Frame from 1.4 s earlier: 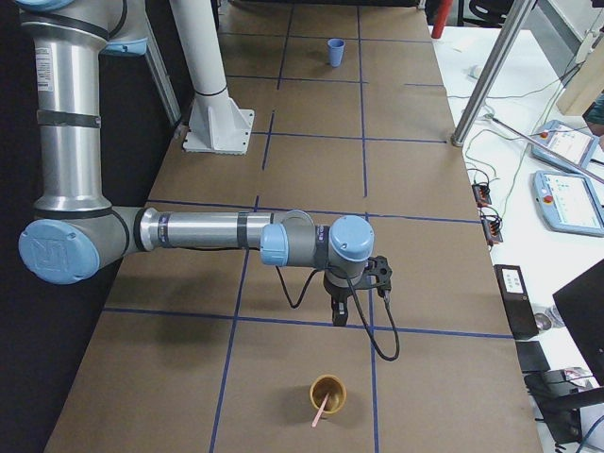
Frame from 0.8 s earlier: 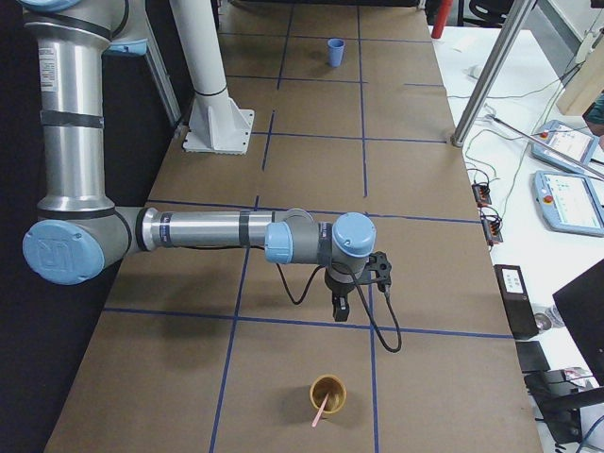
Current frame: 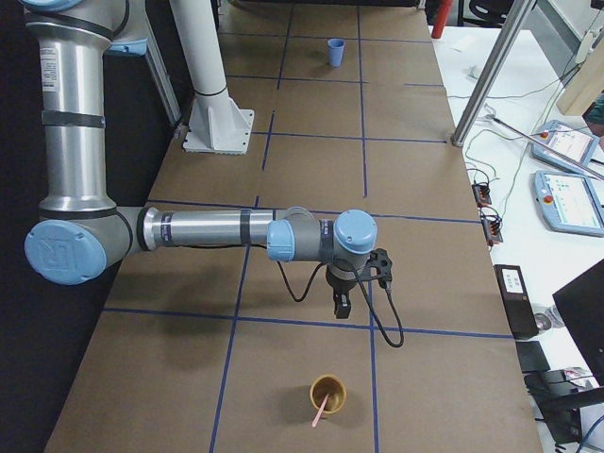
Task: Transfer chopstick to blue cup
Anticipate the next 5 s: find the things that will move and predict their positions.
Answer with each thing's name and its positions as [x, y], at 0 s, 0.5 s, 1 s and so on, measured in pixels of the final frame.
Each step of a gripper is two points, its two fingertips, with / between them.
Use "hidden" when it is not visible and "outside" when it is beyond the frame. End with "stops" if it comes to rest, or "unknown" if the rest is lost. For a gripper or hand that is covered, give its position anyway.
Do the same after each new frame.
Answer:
blue cup: [336, 52] [336, 52] [336, 52] [342, 57] [352, 69] [347, 96] [341, 110] [335, 119] [331, 122] [329, 122] [326, 123]
robot's left gripper: outside/[332, 0] [336, 20]/[335, 27] [339, 33]/[338, 40] [336, 45]/[336, 51] [349, 61]/[349, 61] [346, 90]/[347, 91] [337, 108]/[338, 109] [333, 113]/[333, 113] [328, 116]/[328, 117] [326, 100]/[327, 106] [338, 64]/[340, 72]
robot's right gripper: [334, 280]/[338, 313] [333, 281]/[337, 313] [331, 281]/[337, 313] [329, 281]/[335, 312] [329, 280]/[335, 311] [329, 279]/[335, 310] [329, 279]/[336, 310] [331, 277]/[338, 308] [332, 277]/[339, 308] [332, 277]/[340, 308] [334, 296]/[341, 329]

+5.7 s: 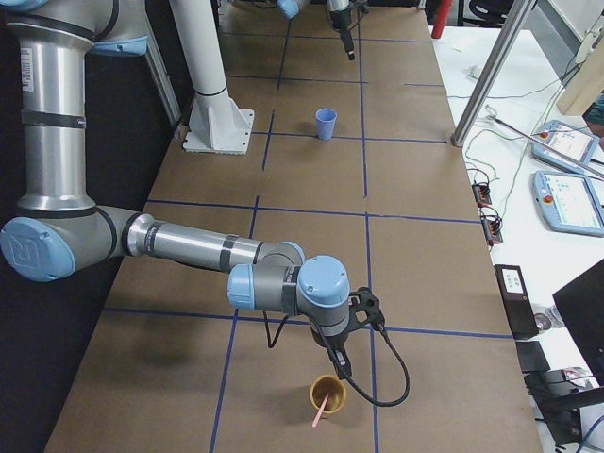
pink chopstick: [321, 410] [321, 410] [321, 410] [323, 411] [328, 414] [335, 410] [347, 388] [359, 366] [373, 306] [388, 236] [376, 190]
tan wooden cup: [327, 395] [327, 395] [327, 395] [333, 398] [345, 404] [355, 406] [362, 398] [368, 390] stops
robot's right gripper: [327, 336]/[341, 371] [322, 371]/[346, 404] [313, 392]/[339, 418] [312, 414]/[335, 433] [316, 424]/[329, 434] [326, 425]/[330, 428] [344, 409]/[348, 412] [355, 366]/[360, 368] [365, 317]/[369, 319] [389, 223]/[392, 224] [377, 160]/[380, 162]

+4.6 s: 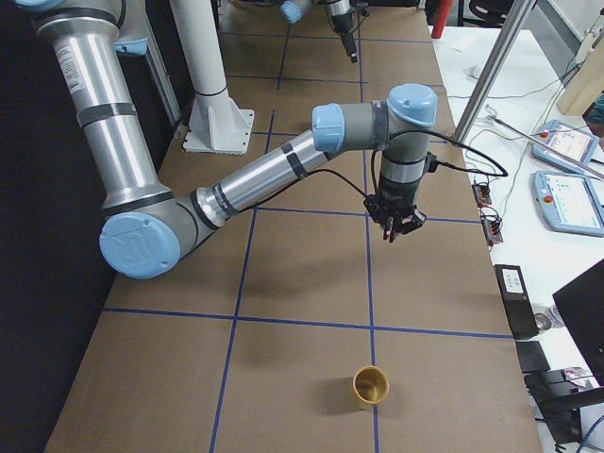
pink chopstick: [391, 226] [373, 183] [356, 141] [340, 108] [326, 105] [323, 108] [321, 113] [320, 117] hidden hidden [319, 116]
robot's left gripper: [352, 56]/[356, 62] [357, 53]/[362, 60] [361, 55]/[365, 63] [362, 57]/[366, 64] [363, 58]/[367, 65] [363, 58]/[367, 65] [363, 59]/[367, 66] [364, 60]/[368, 67] [365, 56]/[367, 65] [361, 43]/[359, 53] [361, 12]/[356, 21]
robot's right gripper: [389, 211]/[392, 212] [373, 153]/[376, 154] [345, 118]/[347, 119] [324, 107]/[326, 108] [313, 103]/[315, 104] [309, 107]/[311, 108] [308, 109]/[310, 110] [304, 106]/[318, 113] [329, 115]/[347, 127] [355, 156]/[366, 176] [377, 205]/[381, 231]

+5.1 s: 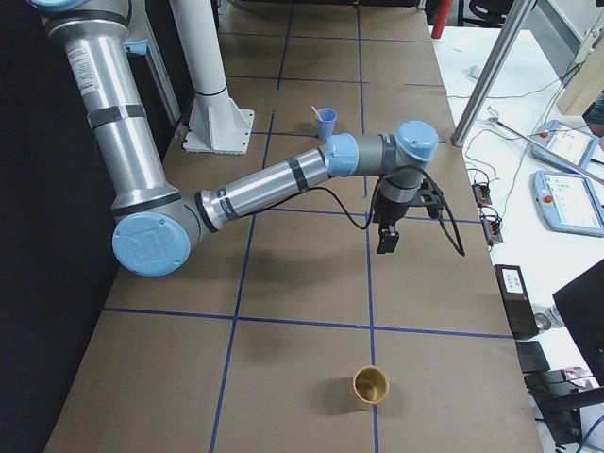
robot's left gripper: [360, 3]/[355, 11] outside outside outside outside stops
robot's right gripper: [377, 221]/[381, 248] [369, 264]/[377, 297] [356, 282]/[365, 315] [355, 274]/[364, 306] [347, 268]/[355, 300] [345, 265]/[355, 298] [346, 265]/[355, 297] [346, 264]/[356, 296] [347, 264]/[356, 296] [348, 261]/[358, 293] [350, 257]/[361, 289]

